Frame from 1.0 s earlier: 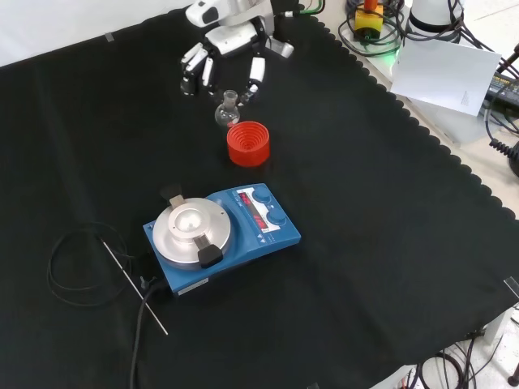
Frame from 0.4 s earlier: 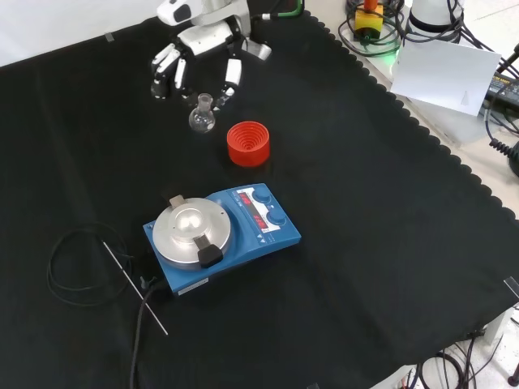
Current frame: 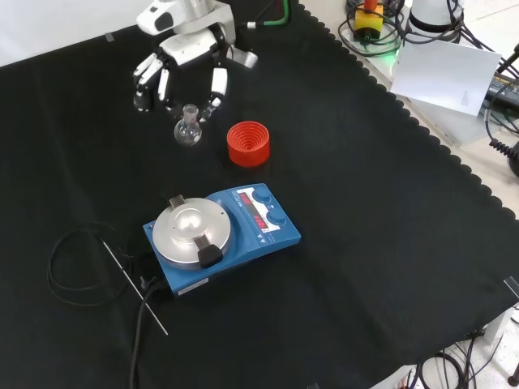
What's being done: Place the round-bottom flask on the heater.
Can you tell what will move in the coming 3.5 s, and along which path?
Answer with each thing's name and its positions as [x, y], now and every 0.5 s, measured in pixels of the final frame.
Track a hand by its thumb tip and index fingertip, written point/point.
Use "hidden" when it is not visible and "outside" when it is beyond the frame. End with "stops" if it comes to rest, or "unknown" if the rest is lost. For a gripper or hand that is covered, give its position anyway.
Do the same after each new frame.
clear round-bottom flask: [188, 127] [182, 156] [186, 177] [192, 198] [189, 211] [188, 214] stops
white five-fingered robot hand: [201, 121]/[178, 116] [195, 148]/[171, 145] [198, 170]/[174, 168] [204, 190]/[180, 189] [201, 199]/[176, 200] [200, 203]/[175, 204] [201, 201]/[169, 207] [206, 199]/[150, 212]

